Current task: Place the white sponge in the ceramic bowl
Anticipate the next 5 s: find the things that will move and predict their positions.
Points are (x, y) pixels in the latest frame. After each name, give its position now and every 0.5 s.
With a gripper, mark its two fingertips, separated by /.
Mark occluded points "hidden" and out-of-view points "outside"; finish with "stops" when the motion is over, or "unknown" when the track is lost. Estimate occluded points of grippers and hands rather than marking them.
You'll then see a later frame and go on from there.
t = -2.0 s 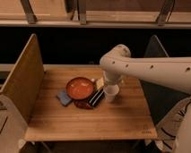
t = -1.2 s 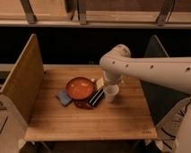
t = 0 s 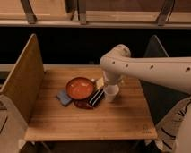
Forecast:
robot's right gripper: (100, 89)/(120, 85) (93, 87)/(111, 78) (79, 84)/(93, 73) (76, 84)/(91, 73) (64, 91)/(78, 78) (57, 98)/(71, 84) (55, 100)/(68, 86) (47, 105)/(59, 90) (46, 109)/(58, 95) (46, 107)/(58, 95) (50, 104)/(63, 94)

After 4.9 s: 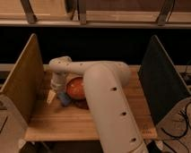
blue-gray sponge: (64, 98) (64, 98) (64, 98) (65, 98) (65, 98) (64, 98) (64, 98) (65, 97) (65, 101) (65, 97) (64, 92)
orange ceramic bowl: (81, 88) (82, 88) (83, 87) (84, 87) (84, 88) hidden hidden hidden hidden hidden (85, 86)
robot's right gripper: (50, 105)/(62, 94) (51, 104)/(64, 93) (53, 103)/(66, 92) (52, 105)/(64, 93) (53, 105)/(65, 94) (55, 104)/(68, 92) (52, 105)/(65, 94) (54, 104)/(65, 95) (58, 101)/(62, 98) (58, 98)/(59, 98) (57, 88)/(58, 87)

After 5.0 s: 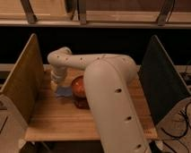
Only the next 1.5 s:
blue-gray sponge: (64, 92) (74, 87) (84, 85) (85, 85)
robot's right gripper: (57, 88)/(58, 87) (67, 82)/(68, 81) (79, 80)/(80, 79) (76, 82)/(82, 77)

